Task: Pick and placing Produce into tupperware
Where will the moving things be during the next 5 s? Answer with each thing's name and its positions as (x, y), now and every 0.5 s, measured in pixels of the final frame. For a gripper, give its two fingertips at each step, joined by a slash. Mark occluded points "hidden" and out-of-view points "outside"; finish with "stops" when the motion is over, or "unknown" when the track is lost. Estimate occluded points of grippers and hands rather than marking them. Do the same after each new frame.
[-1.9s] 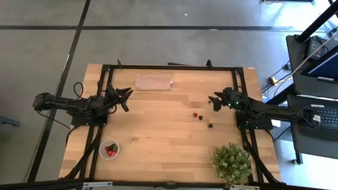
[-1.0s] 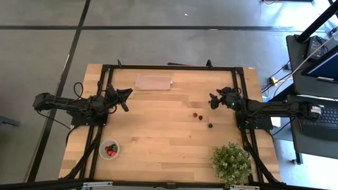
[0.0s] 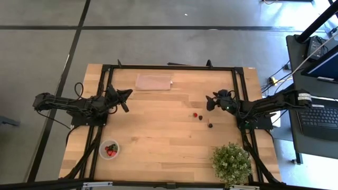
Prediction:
small dark blueberry: hidden (210, 102) (210, 102) (210, 102) (210, 102) (210, 102) (210, 102) (211, 101) (205, 102) (188, 103) (163, 103)
robot's right gripper: (206, 96)/(213, 93) (206, 100)/(212, 97) (207, 102)/(213, 99) (206, 103)/(212, 99) (206, 104)/(213, 99) (207, 103)/(213, 100) (210, 103)/(214, 100) (211, 102)/(213, 101) (210, 101)/(211, 101) (187, 103)/(188, 102) (164, 103)/(164, 101)

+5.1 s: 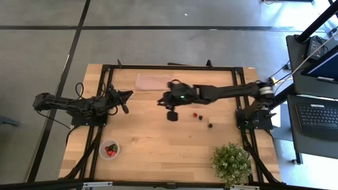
small dark blueberry: (158, 103) (138, 118) hidden hidden hidden (148, 138) stops
robot's left gripper: (133, 91)/(133, 92) (132, 91)/(134, 92) (135, 94)/(136, 97) (135, 94)/(136, 97) (134, 94)/(136, 97) (134, 92)/(136, 95) (134, 92)/(135, 93) (135, 92)/(136, 98) (137, 99)/(135, 108) (141, 105)/(140, 114) (147, 118)/(144, 127)
robot's right gripper: (158, 105)/(158, 103) (138, 119)/(138, 118) (145, 135)/(145, 133) (146, 138)/(146, 136) (147, 139)/(145, 133) (148, 117)/(145, 108) (170, 108)/(169, 99) (200, 105)/(201, 97) (205, 101)/(207, 93) (206, 97)/(208, 89) (206, 97)/(208, 90)

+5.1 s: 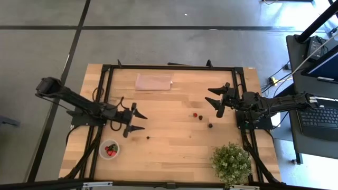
robot's left gripper: (148, 119)/(145, 128) (153, 126)/(151, 135) (158, 131)/(156, 139) (156, 133)/(154, 141) (151, 133)/(150, 141) (150, 133)/(149, 140) (149, 133)/(149, 140) (149, 134)/(148, 141) (149, 135)/(148, 140) (148, 135)/(148, 138) (149, 135)/(149, 136)

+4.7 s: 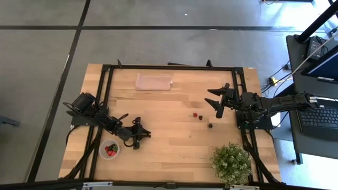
small dark blueberry: (148, 135) (148, 135) (147, 135) hidden hidden hidden hidden (110, 149) stops
robot's left gripper: (149, 135)/(148, 137) (150, 135)/(150, 137) (149, 133)/(149, 134) (135, 137)/(135, 138) (111, 142)/(111, 143) (110, 149)/(110, 151) (112, 147)/(112, 150) (129, 109)/(129, 113) (136, 109)/(136, 111) (140, 104)/(141, 105) (141, 103)/(141, 103)
robot's right gripper: (205, 99)/(208, 91) (205, 99)/(208, 91) (205, 98)/(208, 90) (205, 98)/(208, 90) (205, 98)/(208, 90) (206, 93)/(210, 85) (206, 92)/(210, 85) (208, 88)/(212, 81) (202, 92)/(205, 85) (193, 104)/(196, 95) (195, 117)/(195, 109)

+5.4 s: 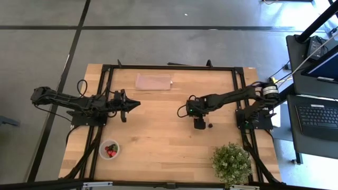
red raspberry: hidden hidden hidden hidden hidden (159, 102) hidden hidden (155, 117) stops
robot's left gripper: (141, 103)/(141, 103) (141, 102)/(141, 104) (140, 102)/(141, 104) (140, 101)/(141, 105) (140, 101)/(141, 105) (140, 100)/(141, 103) (139, 98)/(140, 100) (139, 99)/(140, 100) (139, 97)/(140, 100) stops
robot's right gripper: (195, 121)/(195, 113) (195, 119)/(195, 112) (197, 117)/(197, 113) (196, 117)/(196, 113) (195, 116)/(195, 113) (171, 107)/(171, 103) (151, 109)/(151, 105) (155, 118)/(154, 115) (155, 121)/(155, 116) (156, 112)/(157, 103) (173, 92)/(176, 82)

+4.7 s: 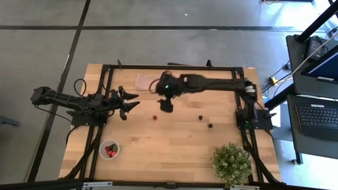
robot's left gripper: (139, 96)/(140, 102) (139, 96)/(140, 103) (139, 95)/(140, 102) (139, 94)/(140, 104) (141, 96)/(143, 106) (150, 101)/(153, 111) (156, 109)/(158, 118) (154, 112)/(157, 120) stops
robot's right gripper: (158, 101)/(160, 92) (185, 91)/(189, 82) (202, 98)/(206, 90) (208, 102)/(211, 94) (211, 101)/(213, 93) stops

